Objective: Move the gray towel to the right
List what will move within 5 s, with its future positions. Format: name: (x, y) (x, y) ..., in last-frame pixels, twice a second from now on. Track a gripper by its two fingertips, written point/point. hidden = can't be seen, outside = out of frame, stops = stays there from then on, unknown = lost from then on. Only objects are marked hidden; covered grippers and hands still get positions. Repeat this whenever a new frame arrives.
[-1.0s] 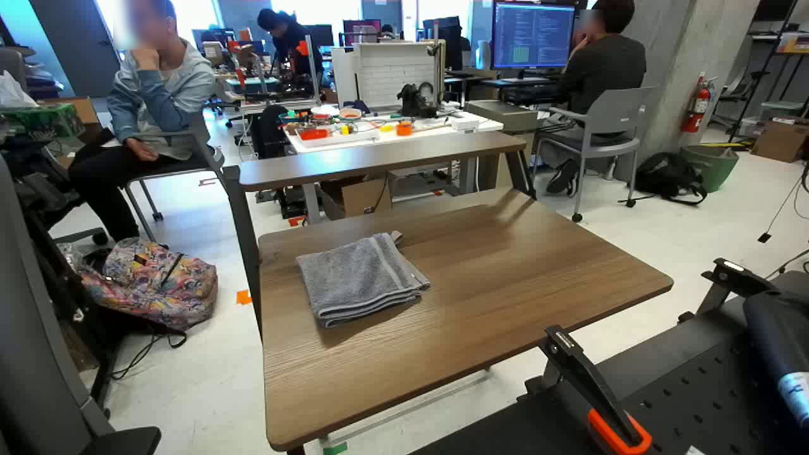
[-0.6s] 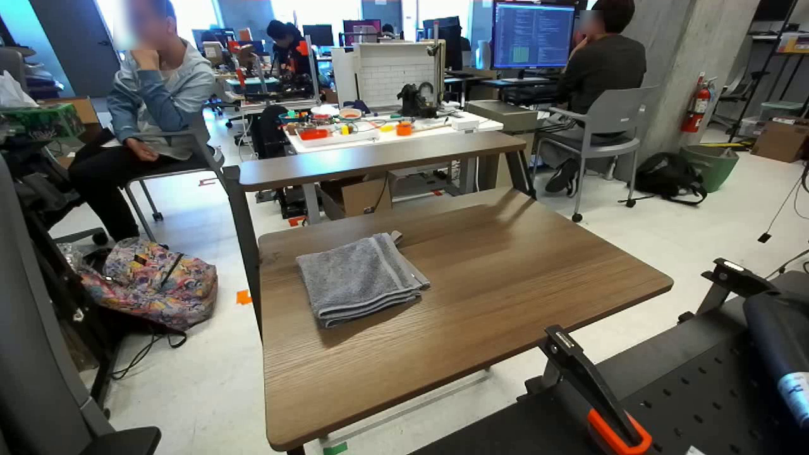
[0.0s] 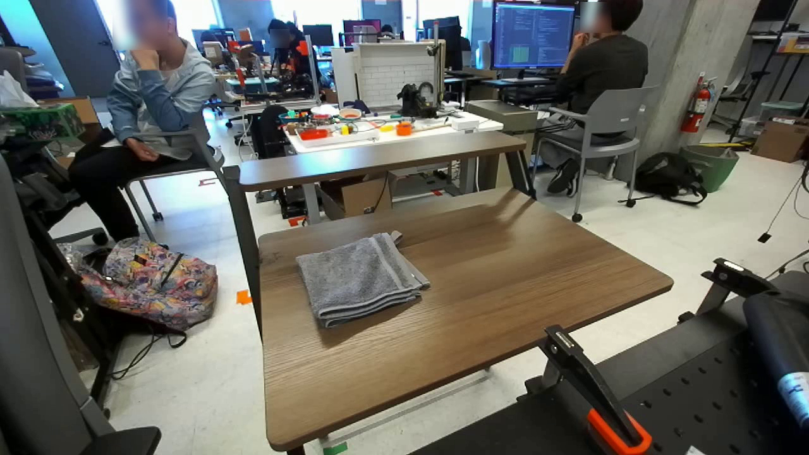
gray folded towel: (360, 278) (360, 278) (360, 278) (360, 278) (360, 278) (360, 278) (360, 278) (360, 278) (363, 276) (379, 271) (412, 261)
gripper: outside outside outside outside (502, 124)/(429, 133) (431, 202)/(364, 213) (389, 244)/(330, 254) (382, 258)/(329, 266) (390, 265)/(340, 273) (401, 260)/(353, 269) (435, 250)/(390, 260)

